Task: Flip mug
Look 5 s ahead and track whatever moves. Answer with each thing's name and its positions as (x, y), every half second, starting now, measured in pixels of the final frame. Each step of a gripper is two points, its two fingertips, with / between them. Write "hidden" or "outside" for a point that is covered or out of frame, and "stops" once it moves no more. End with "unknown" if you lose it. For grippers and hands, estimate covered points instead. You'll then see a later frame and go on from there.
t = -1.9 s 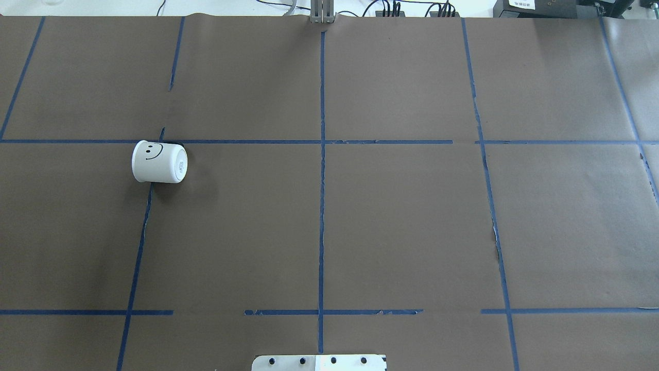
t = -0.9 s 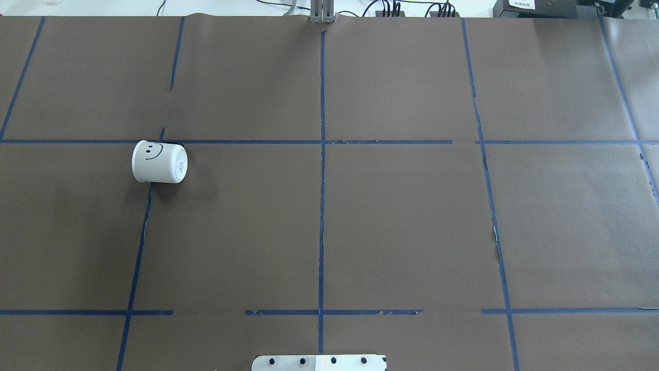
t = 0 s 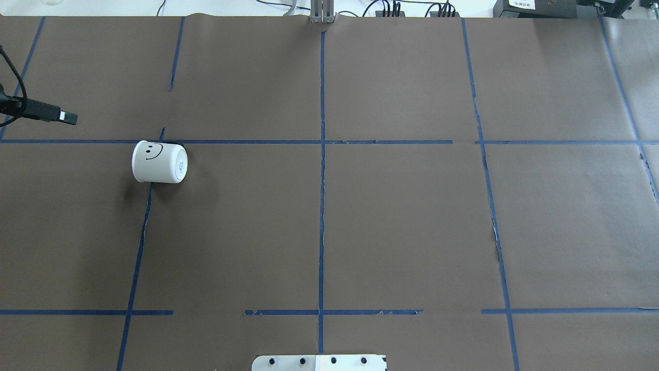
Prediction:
white smiley mug: (160, 162) (160, 162) (160, 162) (160, 162) (160, 162) (161, 162) (161, 163) (175, 168) (193, 158) (255, 132) (293, 149)
robot's left gripper: (49, 117)/(74, 120) (87, 139)/(110, 131) (116, 154)/(136, 142) (134, 152)/(152, 137) (144, 155)/(161, 140) (151, 158)/(166, 145) (165, 153)/(168, 150) (177, 159)/(178, 158) (211, 134)/(212, 133) (267, 114)/(269, 113) (311, 140)/(313, 139)

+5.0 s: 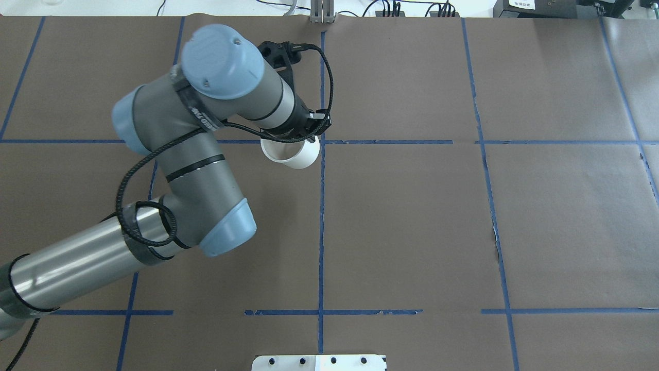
white smiley mug: (291, 147) (310, 158) (317, 163) (318, 174) (320, 186) (320, 196) stops
robot's left gripper: (308, 137)/(311, 137) (326, 156)/(329, 156) (324, 161)/(327, 161) (325, 168)/(328, 169) (332, 188)/(334, 189) (336, 201)/(340, 203) (323, 191)/(359, 204) (294, 143)/(336, 158) (209, 95)/(252, 112) (85, 65)/(124, 83) outside

